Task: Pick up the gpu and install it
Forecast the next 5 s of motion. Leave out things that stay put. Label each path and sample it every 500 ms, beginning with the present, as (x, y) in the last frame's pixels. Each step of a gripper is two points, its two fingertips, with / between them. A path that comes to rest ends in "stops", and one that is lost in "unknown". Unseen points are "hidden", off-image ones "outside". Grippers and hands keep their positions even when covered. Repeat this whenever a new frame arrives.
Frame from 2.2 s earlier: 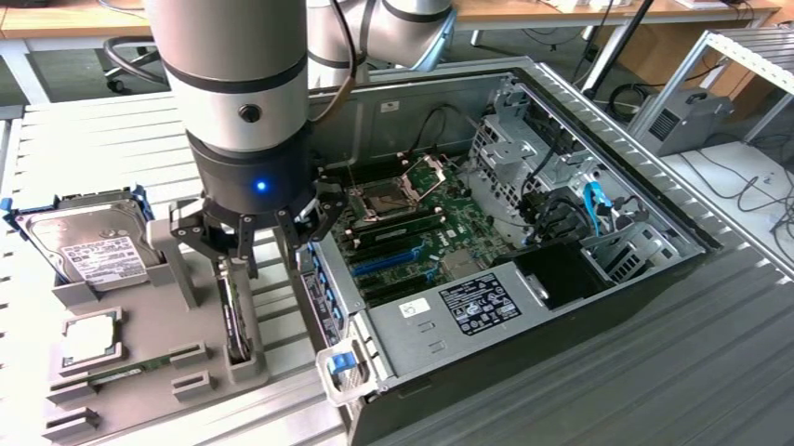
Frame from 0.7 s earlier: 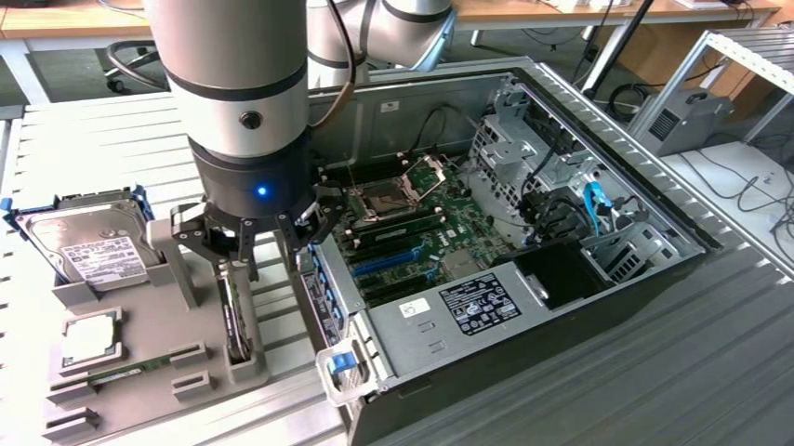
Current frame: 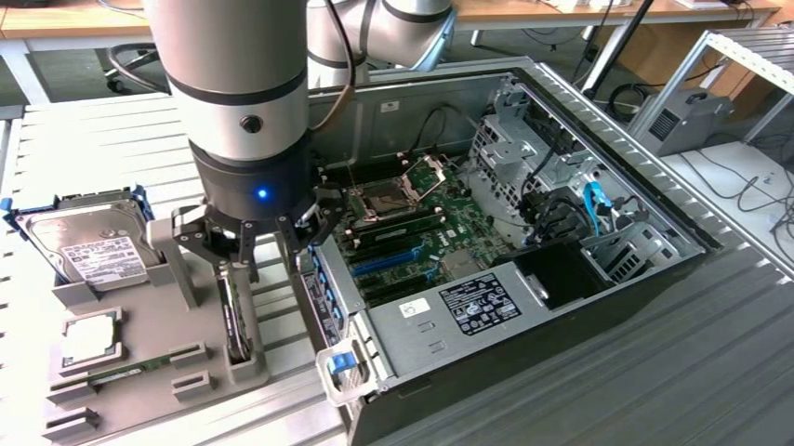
gripper: (292, 266)/(259, 274) (292, 267)/(259, 275) (292, 268)/(259, 276) (292, 269)/(259, 276) (292, 270)/(259, 277) (292, 271)/(259, 278) (293, 272)/(260, 279) (293, 273)/(260, 280) (291, 274)/(258, 282) (282, 276)/(249, 284) (275, 278)/(242, 286)

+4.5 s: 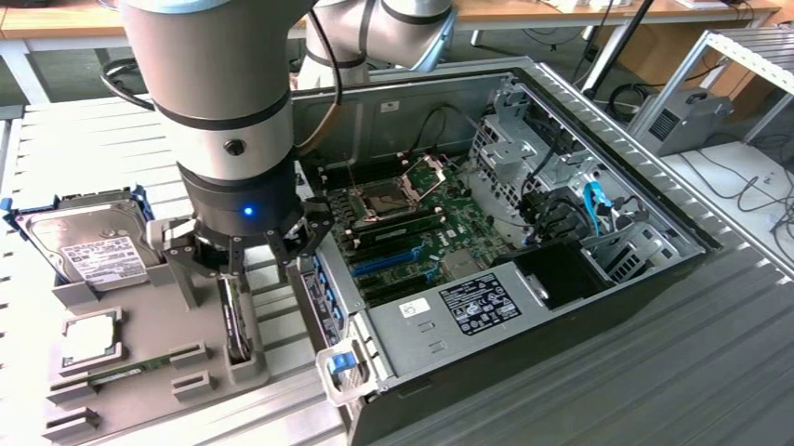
gripper: (282, 276)/(249, 284) (275, 278)/(242, 286) (269, 280)/(235, 288) (264, 278)/(231, 286) (262, 277)/(229, 285) (260, 276)/(226, 284) (255, 276)/(222, 284) (251, 276)/(218, 284) stops

